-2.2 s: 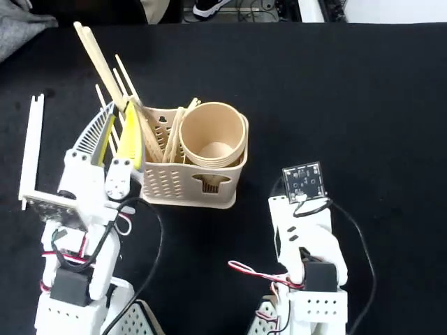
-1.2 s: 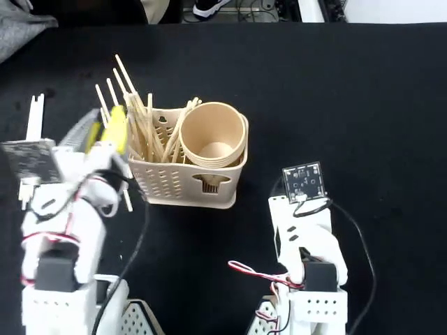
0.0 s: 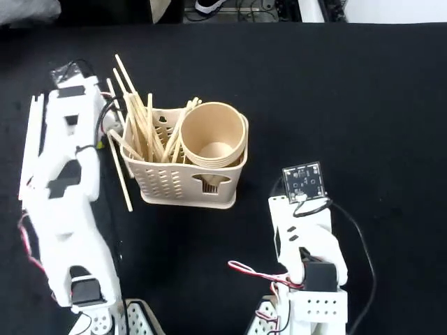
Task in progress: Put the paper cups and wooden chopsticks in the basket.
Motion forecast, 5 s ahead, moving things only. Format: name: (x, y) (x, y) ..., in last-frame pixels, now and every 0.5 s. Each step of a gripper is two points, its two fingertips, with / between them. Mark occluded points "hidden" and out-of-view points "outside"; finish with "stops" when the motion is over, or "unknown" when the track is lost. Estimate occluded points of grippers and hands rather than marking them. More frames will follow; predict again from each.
wooden chopstick: (116, 159) (116, 159) (117, 159) (118, 160) (117, 164) (117, 164) (110, 165) (103, 169) (94, 155) (65, 130) (58, 111)
left gripper: (81, 137)/(102, 137) (88, 140)/(109, 136) (94, 141)/(115, 136) (96, 141)/(115, 136) (95, 142)/(112, 138) (99, 142)/(110, 139) (95, 141)/(103, 139) (85, 138)/(93, 136) (77, 127)/(87, 124) (45, 115)/(56, 111) (35, 108)/(46, 102)

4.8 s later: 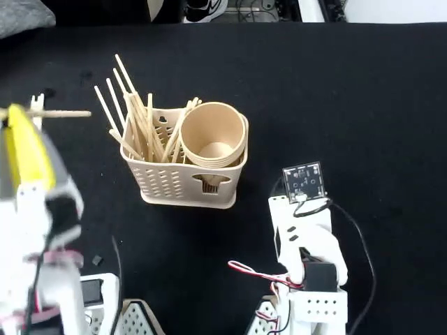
wooden chopstick: (31, 114) (98, 106) (136, 125) (141, 131) stops
wooden chopstick: (27, 148) (27, 148) (27, 148) (27, 148) (27, 148) (27, 148) (27, 147) (28, 145) (34, 137) (46, 130) (58, 124)
wooden chopstick: (30, 156) (30, 156) (30, 156) hidden (30, 156) (30, 156) (30, 154) (31, 150) (37, 140) (48, 135) (60, 130)
wooden chopstick: (36, 146) (36, 146) (36, 146) (36, 146) (36, 146) (36, 146) (34, 146) (32, 144) (38, 135) (50, 128) (62, 121)
left gripper: (4, 114)/(15, 106) (82, 99)/(93, 96) (117, 99)/(140, 94) (72, 104)/(101, 100) (33, 122)/(57, 119) (22, 134)/(42, 131) (27, 136)/(42, 134) (32, 134)/(42, 132) (37, 123)/(47, 121) (46, 114)/(56, 112) (54, 105)/(65, 103)

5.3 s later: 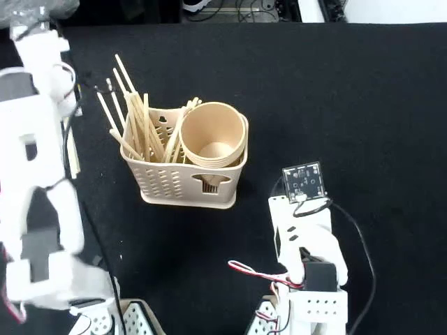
wooden chopstick: (66, 120) (53, 89) (49, 81) (53, 75) (84, 74) (118, 99) (138, 123) (141, 130) stops
wooden chopstick: (66, 127) (74, 122) (117, 176) (152, 218) stops
wooden chopstick: (69, 117) (73, 97) (120, 120) (158, 138) stops
left gripper: (59, 100)/(70, 98) (51, 87)/(63, 83) (43, 78)/(56, 74) (44, 72)/(57, 68) (79, 76)/(91, 70) (105, 90)/(123, 85) (87, 103)/(114, 94) (71, 132)/(98, 126) (75, 168)/(97, 172) (94, 175)/(115, 161) (108, 179)/(126, 159)

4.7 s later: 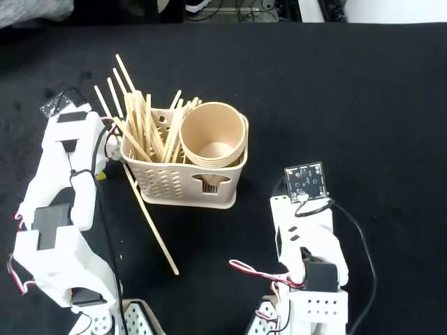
wooden chopstick: (144, 131) (147, 130) (151, 129) stops
wooden chopstick: (141, 130) (145, 129) (149, 128) stops
wooden chopstick: (150, 219) (150, 219) (147, 220) (143, 222) (139, 226) (136, 229) (132, 230) (128, 230) (123, 212) (118, 182) (113, 151)
wooden chopstick: (117, 133) (117, 133) (112, 134) (106, 136) (100, 137) (94, 138) (92, 139) stops
left gripper: (102, 178)/(122, 157) (111, 179)/(128, 160) (115, 177)/(127, 166) (112, 177)/(123, 170) (106, 180)/(121, 172) (101, 183)/(119, 174) (98, 185)/(115, 177) (98, 185)/(109, 180) (87, 168)/(98, 163) (69, 140)/(84, 131) (50, 111)/(69, 100)

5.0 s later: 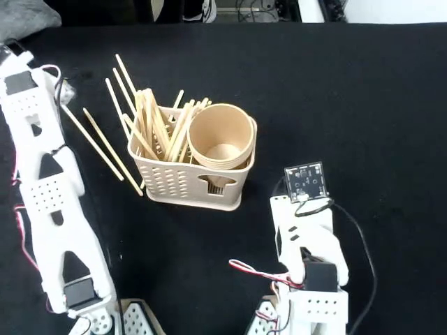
wooden chopstick: (91, 140) (91, 140) (87, 149) (62, 125) (66, 129) (89, 117) (70, 98) (120, 96) (153, 98) (153, 119) (147, 142)
left gripper: (50, 111)/(69, 100) (60, 124)/(78, 112) (59, 129)/(69, 122) (40, 102)/(49, 96) (45, 93)/(54, 89) (70, 67)/(82, 62) (38, 68)/(51, 65) (100, 61)/(112, 60) (142, 63)/(154, 63) (127, 75)/(148, 71) (92, 91)/(123, 81)

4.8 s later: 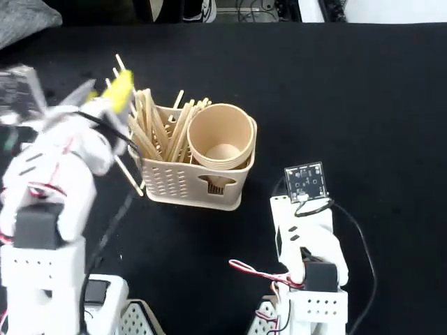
wooden chopstick: (113, 151) (113, 151) (113, 151) (113, 151) (111, 153) (109, 152) (103, 150) (95, 152) (97, 146) (105, 132) (112, 119)
left gripper: (95, 80)/(128, 70) (88, 106)/(116, 96) (86, 127)/(108, 115) (90, 135)/(106, 121) (89, 135)/(101, 125) (86, 131)/(95, 125) (78, 122)/(87, 116) (66, 115)/(76, 109) (68, 110)/(78, 106) (78, 106)/(88, 102) (88, 101)/(99, 99)

